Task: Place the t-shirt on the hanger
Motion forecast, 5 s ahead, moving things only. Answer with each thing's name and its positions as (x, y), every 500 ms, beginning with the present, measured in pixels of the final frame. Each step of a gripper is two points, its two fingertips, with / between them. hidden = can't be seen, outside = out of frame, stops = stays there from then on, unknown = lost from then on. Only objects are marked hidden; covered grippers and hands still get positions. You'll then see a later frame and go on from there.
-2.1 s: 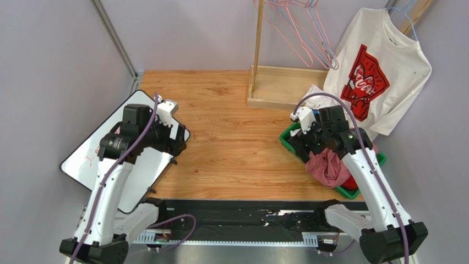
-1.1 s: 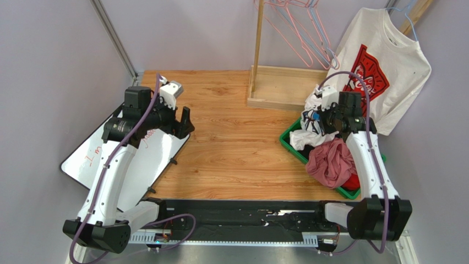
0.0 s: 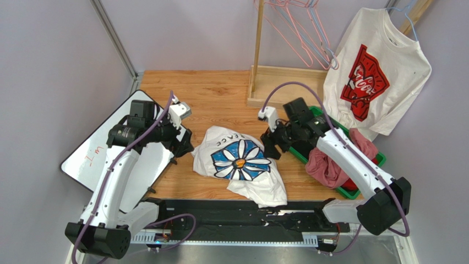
white t-shirt with blue daisy print: (240, 162) (241, 162) (242, 162) (244, 166) (226, 162) (222, 162) (222, 162) (223, 156) (227, 160) (231, 167) (231, 167)
robot's left gripper: (181, 133)/(194, 148) (189, 148)/(195, 166) (214, 155)/(209, 174) (205, 158)/(205, 158) (189, 129)/(194, 136) (224, 166)/(223, 183) (237, 170)/(235, 184) (219, 137)/(219, 137) (190, 135)/(190, 135) (194, 151)/(194, 151) (185, 135)/(194, 152)
robot's right gripper: (264, 157)/(271, 146) (264, 197)/(266, 183) (265, 179)/(265, 179) (273, 176)/(273, 176) (255, 137)/(262, 125) (270, 164)/(280, 157) (267, 160)/(276, 155) (275, 146)/(275, 146) (297, 136)/(297, 136) (286, 152)/(286, 152) (280, 141)/(288, 126)

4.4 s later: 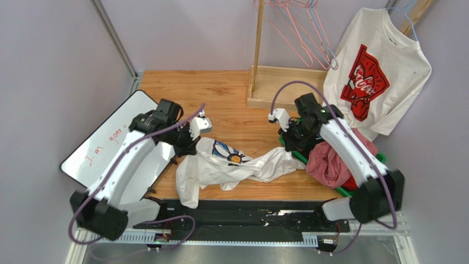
pink wire hanger: (297, 31) (297, 31) (297, 31) (297, 31) (297, 31) (297, 31) (297, 31) (302, 27) (294, 58) (263, 125) (252, 138)
robot's left gripper: (196, 153)/(196, 153) (186, 141)/(193, 155) (189, 109)/(200, 128) (191, 108)/(203, 125) (192, 107)/(204, 125) (191, 107)/(203, 124) (189, 107)/(202, 124) (189, 107)/(202, 124) (193, 110)/(204, 126) (209, 106)/(216, 129) (227, 140)/(227, 140)
robot's right gripper: (287, 150)/(287, 150) (281, 153)/(287, 140) (323, 57)/(342, 48) (337, 38)/(346, 37) (306, 40)/(314, 37) (294, 43)/(305, 37) (295, 41)/(295, 41) (305, 26)/(305, 26) (313, 76)/(313, 76) (290, 142)/(290, 142) (278, 148)/(278, 145)

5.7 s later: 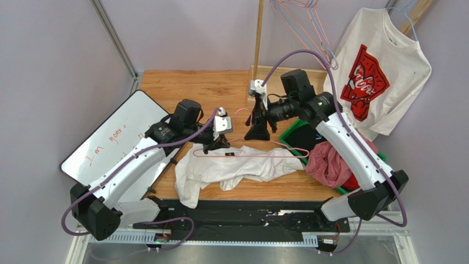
white t-shirt with blue daisy print: (231, 167) (231, 167) (231, 167) (231, 167) (231, 167) (231, 167) (231, 166) (231, 164) (227, 162) (222, 160) (220, 159)
pink wire hanger: (249, 143) (264, 146) (275, 145) (269, 137) (263, 134) (260, 133) (256, 134) (245, 136) (232, 136) (226, 135) (227, 137)
robot's left gripper: (230, 146)/(230, 146) (229, 140)/(231, 151) (211, 136)/(214, 146) (206, 143)/(207, 150) (206, 147)/(206, 147) (207, 145)/(207, 145) (208, 142)/(208, 142) (216, 137)/(216, 137) (222, 134)/(222, 134) (207, 127)/(211, 139) (209, 135)/(210, 138)
robot's right gripper: (245, 138)/(245, 126) (249, 135)/(249, 135) (265, 137)/(265, 137) (259, 126)/(259, 126) (254, 122)/(254, 122) (252, 123)/(252, 123) (247, 125)/(247, 125) (235, 124)/(235, 124) (215, 129)/(215, 129) (213, 126)/(213, 126) (210, 122)/(210, 122)

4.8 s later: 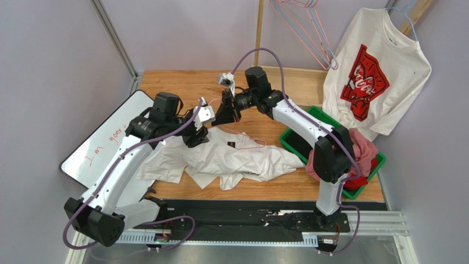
pink wire hanger: (226, 135) (228, 140) (228, 146) (228, 147) (225, 143) (220, 137) (229, 137) (231, 137) (232, 138) (232, 136) (231, 134)
robot's left gripper: (205, 128)/(209, 140) (211, 140)/(211, 140) (212, 143)/(212, 143) (213, 143)/(213, 143) (206, 140)/(206, 140) (201, 136)/(201, 136) (217, 134)/(217, 134) (222, 134)/(222, 134) (222, 137)/(222, 137) (224, 137)/(224, 137) (220, 136)/(221, 138)
robot's right gripper: (211, 124)/(211, 124) (219, 118)/(219, 109) (238, 132)/(245, 127) (231, 144)/(238, 138) (250, 142)/(250, 142) (261, 131)/(261, 131) (248, 134)/(248, 134) (250, 131)/(250, 131) (252, 142)/(253, 137) (250, 140)/(250, 139) (248, 138)/(248, 138)

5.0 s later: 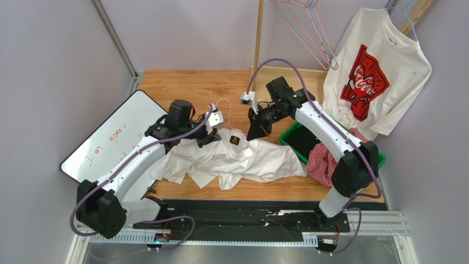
white t-shirt with blue daisy print: (228, 159) (233, 159) (233, 157) (238, 158) (243, 158) (245, 160) (245, 162) (247, 162) (251, 160) (262, 152) (280, 142)
pink wire hanger: (231, 134) (234, 130) (242, 129) (248, 134) (251, 139) (252, 141) (253, 141) (253, 143) (258, 137) (276, 121) (302, 103)
robot's left gripper: (220, 136)/(221, 138) (201, 139)/(202, 142) (213, 124)/(216, 139) (233, 136)/(233, 136) (237, 133)/(237, 133) (239, 136)/(239, 136) (239, 135)/(239, 135) (238, 136)/(238, 136) (238, 135)/(238, 135) (238, 110)/(240, 134) (229, 95)/(237, 117)
robot's right gripper: (248, 138)/(248, 138) (256, 134)/(256, 134) (262, 134)/(262, 134) (268, 152)/(273, 133) (273, 160)/(275, 144) (276, 168)/(280, 152) (278, 166)/(279, 158) (279, 162)/(283, 140) (279, 156)/(279, 156) (291, 153)/(291, 153) (307, 143)/(307, 143)

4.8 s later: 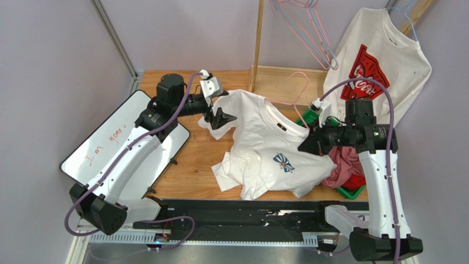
white t-shirt with blue daisy print: (269, 146) (297, 134) (322, 115) (331, 91) (339, 69) (339, 68) (337, 72) (338, 71) (340, 69) (341, 69) (337, 74)
pink wire hanger: (287, 112) (327, 89) (364, 59) (374, 35) (380, 14) (379, 15) (376, 20) (377, 20) (379, 20) (380, 20) (372, 30)
robot's left gripper: (229, 94)/(237, 117) (230, 98)/(238, 120) (231, 100)/(238, 122) (232, 101)/(238, 123) (229, 105)/(236, 126) (228, 106)/(235, 127) (227, 106)/(234, 127) (225, 107)/(233, 128) stops
robot's right gripper: (300, 148)/(300, 148) (326, 133)/(326, 133) (356, 98)/(356, 98) (369, 51)/(369, 51) (367, 40)/(367, 40) (367, 50)/(367, 50) (368, 51)/(368, 51) (368, 50)/(369, 51) (371, 47)/(373, 47) (373, 38)/(382, 38) (374, 25)/(386, 25)

